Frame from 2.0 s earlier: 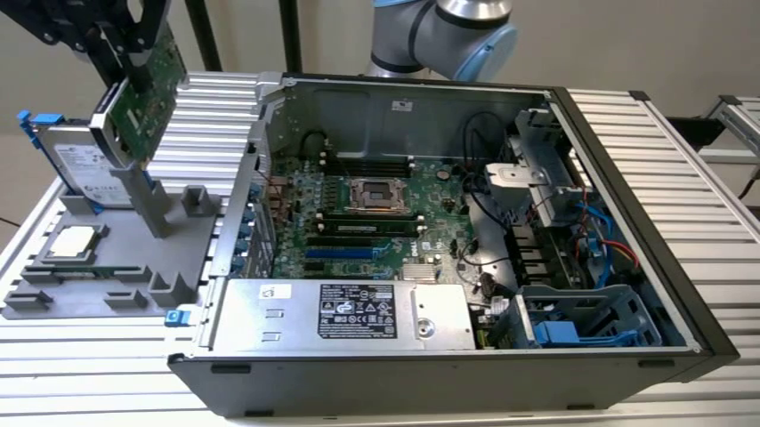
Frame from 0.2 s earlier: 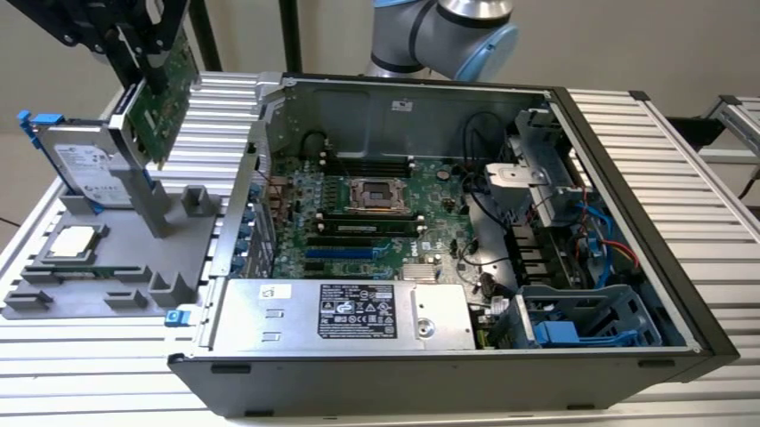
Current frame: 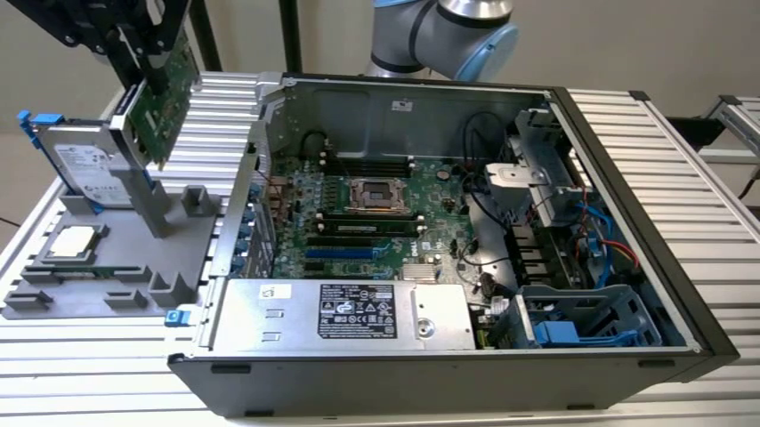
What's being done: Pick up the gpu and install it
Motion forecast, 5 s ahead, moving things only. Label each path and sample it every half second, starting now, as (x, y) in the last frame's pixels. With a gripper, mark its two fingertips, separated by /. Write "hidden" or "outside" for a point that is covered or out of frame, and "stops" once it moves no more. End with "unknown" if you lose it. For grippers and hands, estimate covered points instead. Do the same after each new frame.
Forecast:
green graphics card: (156, 103) (158, 103) (161, 104) (165, 104) (167, 104) (170, 104) (174, 105) (178, 105) (183, 105) (187, 106) (191, 106)
gripper: (149, 88)/(149, 88) (151, 90)/(151, 90) (154, 91)/(154, 91) (159, 90)/(159, 90) (160, 90)/(160, 90) (163, 90)/(163, 90) (168, 90)/(168, 90) (173, 90)/(173, 90) (178, 90)/(178, 90) (182, 90)/(182, 90) (186, 90)/(186, 90)

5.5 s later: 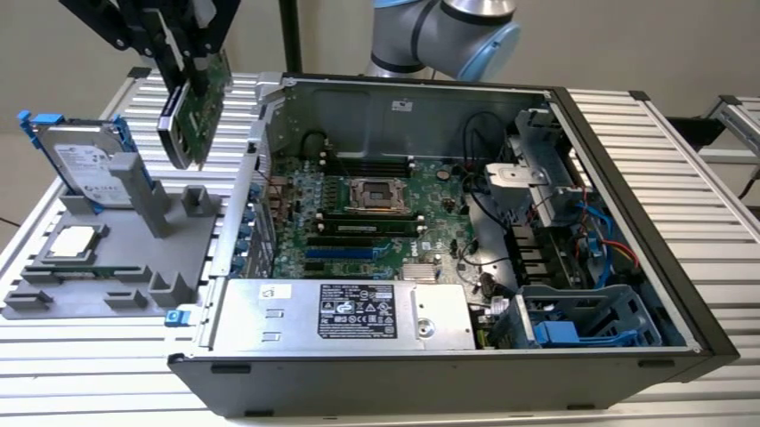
green graphics card: (195, 106) (198, 106) (202, 106) (205, 107) (208, 107) (211, 107) (214, 107) (217, 107) (220, 107) stops
gripper: (190, 90)/(190, 90) (194, 89)/(194, 89) (198, 90)/(198, 90) (201, 89)/(201, 89) (205, 90)/(205, 90) (208, 90)/(208, 90) (211, 90)/(211, 90) (214, 90)/(214, 90) (217, 90)/(217, 90) stops

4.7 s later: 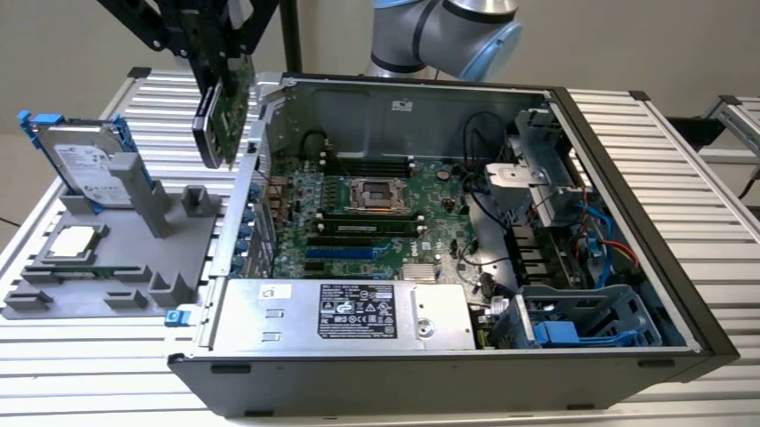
green graphics card: (223, 107) (225, 107) (228, 107) (231, 107) (234, 107) (236, 107) (239, 107) (242, 107) (243, 107) stops
gripper: (221, 90)/(221, 90) (224, 90)/(224, 90) (226, 90)/(226, 90) (229, 90)/(229, 90) (232, 90)/(232, 90) (234, 90)/(234, 90) (237, 90)/(237, 90) (239, 90)/(239, 90) (242, 90)/(242, 90) stops

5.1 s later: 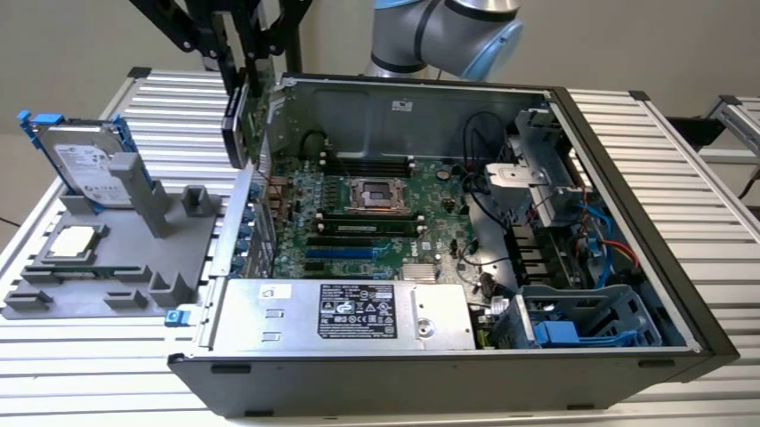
green graphics card: (248, 107) (250, 107) (252, 107) (254, 107) (256, 107) (259, 107) (262, 107) (264, 107) (267, 108) stops
gripper: (247, 90)/(247, 90) (249, 90)/(249, 90) (251, 90)/(251, 90) (253, 90)/(253, 90) (255, 90)/(255, 90) (258, 90)/(258, 90) (260, 90)/(260, 90) (263, 90)/(263, 90) (265, 90)/(265, 90) (269, 91)/(269, 91) (272, 90)/(272, 90)

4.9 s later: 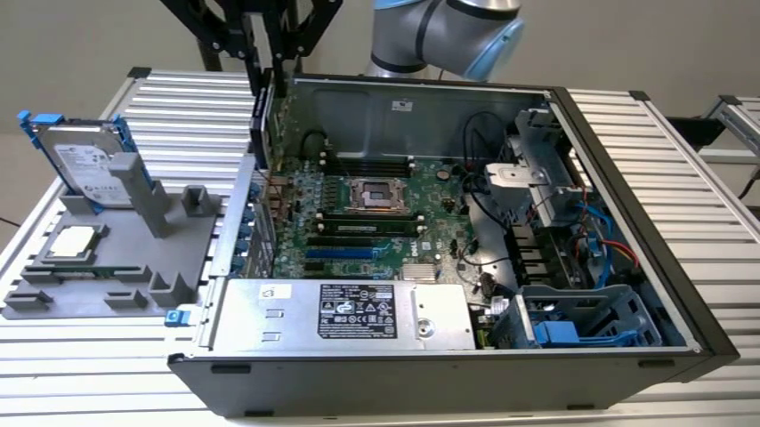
green graphics card: (271, 108) (273, 108) (276, 108) (278, 108) (281, 108) (283, 108) (285, 108) (288, 108) stops
gripper: (271, 90)/(271, 90) (274, 91)/(274, 91) (277, 90)/(277, 90) (279, 90)/(279, 90) (282, 91)/(282, 91) (284, 91)/(284, 91) (287, 91)/(287, 91) (289, 91)/(289, 91) stops

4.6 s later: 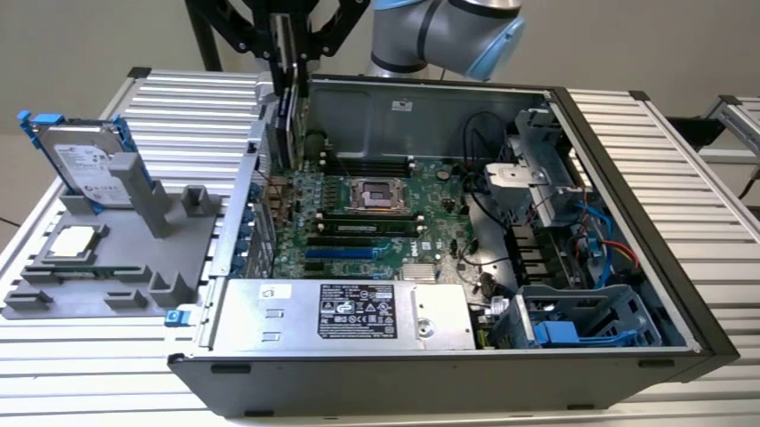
green graphics card: (292, 108) (294, 108) (296, 108) (299, 108) (304, 108) (308, 108) (312, 109) (315, 109) (319, 109) (322, 109) (325, 109)
gripper: (293, 90)/(293, 90) (295, 90)/(295, 90) (297, 90)/(297, 90) (300, 90)/(300, 90) (304, 90)/(304, 90) (308, 91)/(308, 91) (312, 91)/(312, 91) (316, 91)/(316, 91) (320, 91)/(320, 91) (323, 91)/(323, 91) (326, 92)/(326, 92)

